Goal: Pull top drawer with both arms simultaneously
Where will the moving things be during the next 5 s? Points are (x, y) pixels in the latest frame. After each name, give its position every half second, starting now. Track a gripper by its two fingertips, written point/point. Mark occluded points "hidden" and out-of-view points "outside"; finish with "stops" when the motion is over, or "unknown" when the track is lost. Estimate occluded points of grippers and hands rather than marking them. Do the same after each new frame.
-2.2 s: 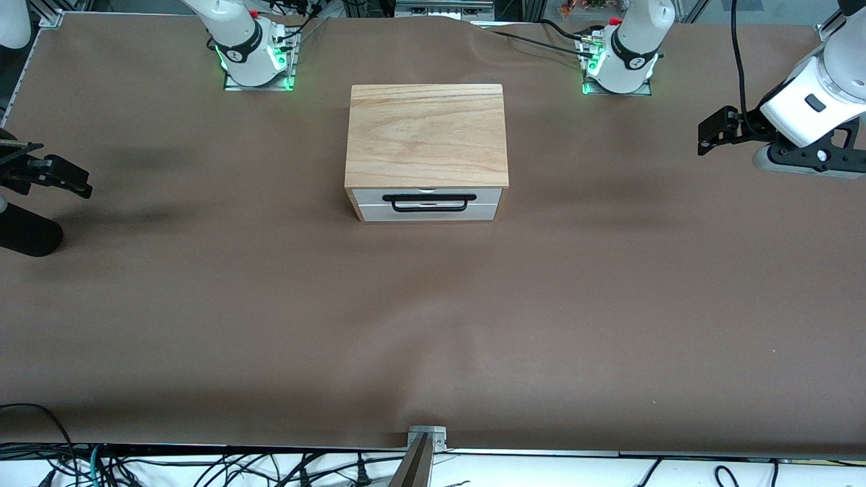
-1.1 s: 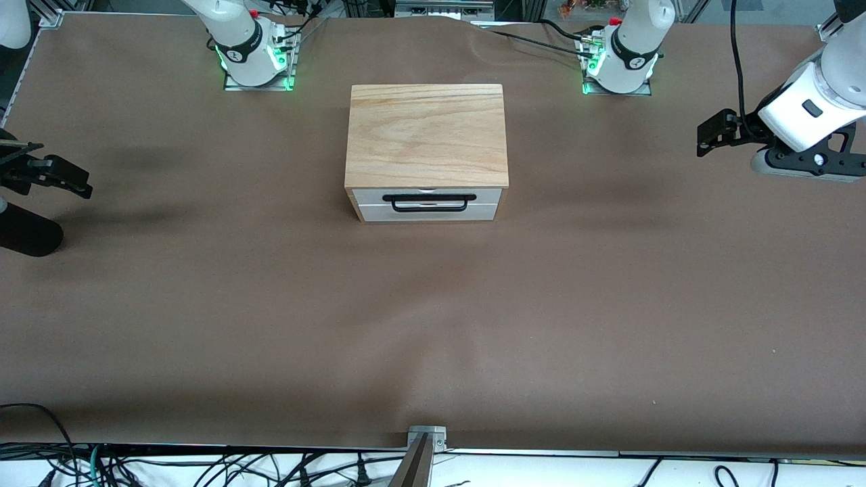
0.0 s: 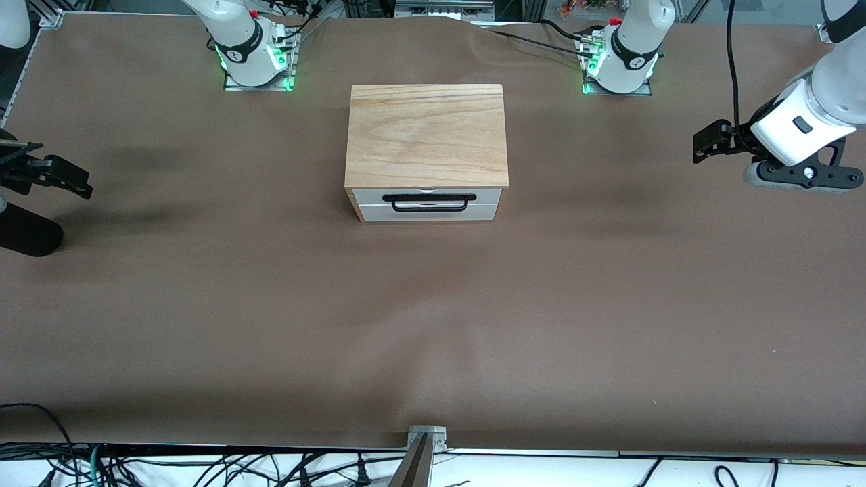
robot's left gripper: (696, 157)/(749, 162) (680, 180)/(731, 186) (632, 224)/(673, 229) (579, 221)/(612, 224) (536, 218)/(558, 229) (509, 204)/(516, 223) (488, 196)/(486, 214) (466, 195)/(465, 206) (462, 195)/(461, 204) stops
robot's right gripper: (31, 190)/(87, 194) (41, 195)/(95, 199) (92, 211)/(137, 211) (185, 231)/(209, 229) (260, 252)/(268, 245) (328, 247)/(329, 236) (363, 243)/(361, 229) (396, 237)/(394, 222) (400, 231)/(397, 215) (409, 227)/(407, 211) (407, 220)/(406, 204)

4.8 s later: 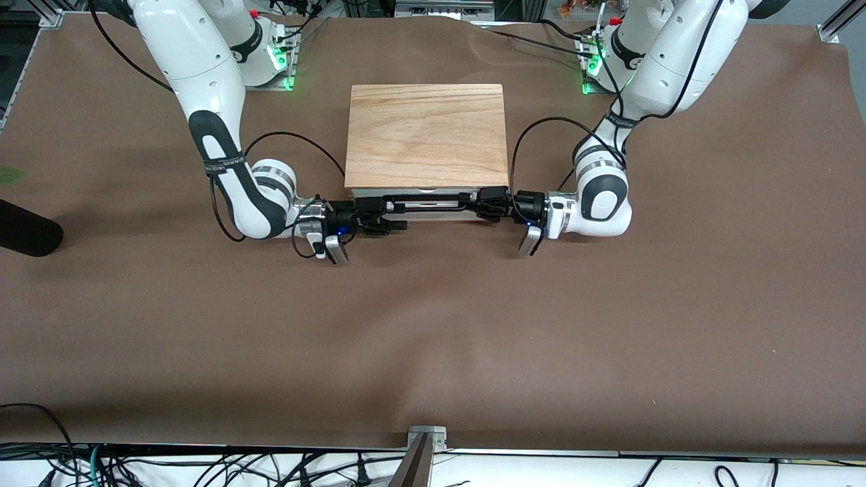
white-fronted wooden drawer with black handle: (426, 153) (426, 153) (426, 153) (426, 153) (426, 153) (426, 153) (426, 154) (426, 158) (426, 169) (427, 182) (428, 191)
robot's left gripper: (459, 198)/(459, 204) (459, 198)/(458, 204) (459, 198)/(458, 204) (459, 198)/(458, 204) (459, 198)/(458, 204) (459, 198)/(458, 204) (458, 199)/(458, 205) (458, 206)/(458, 211) (459, 219)/(459, 224) (461, 234)/(461, 236) (462, 243)/(462, 245)
robot's right gripper: (408, 223)/(407, 207) (406, 219)/(404, 203) (409, 217)/(408, 206) (410, 214)/(410, 208) (407, 213)/(406, 207) (406, 205)/(406, 200) (406, 205)/(406, 201) (405, 211)/(405, 208) (406, 224)/(406, 221) (407, 238)/(407, 236) (407, 247)/(407, 245)

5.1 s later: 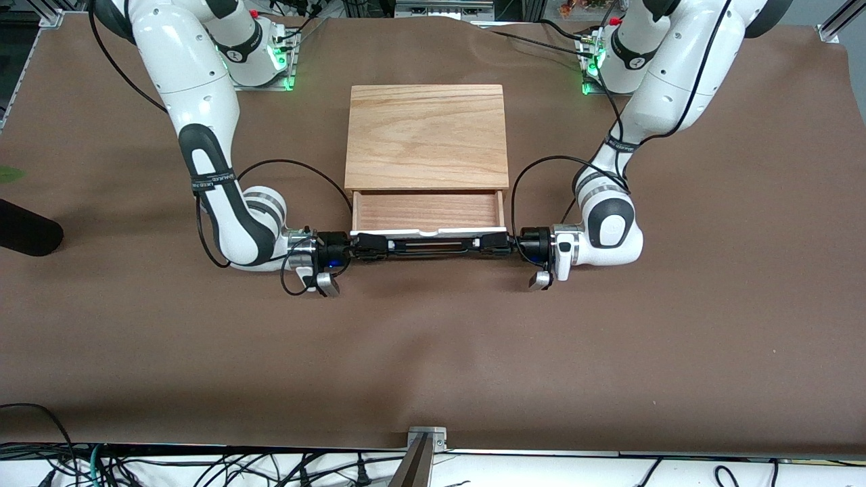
white-fronted wooden drawer with black handle: (428, 192) (428, 207) stops
robot's left gripper: (462, 244)/(462, 246) (462, 259)/(463, 260) (464, 264)/(464, 265) (473, 268)/(474, 269) (499, 264)/(505, 264) (563, 225)/(589, 235) (657, 171)/(704, 185) (691, 143)/(744, 155) stops
robot's right gripper: (407, 249)/(407, 246) (407, 263)/(407, 261) (405, 273)/(405, 270) (379, 300)/(377, 293) (343, 304)/(350, 294) (275, 297)/(296, 288) (220, 292)/(251, 284) (164, 284)/(209, 279) (43, 242)/(100, 241) (20, 191)/(74, 196) (67, 182)/(117, 188)

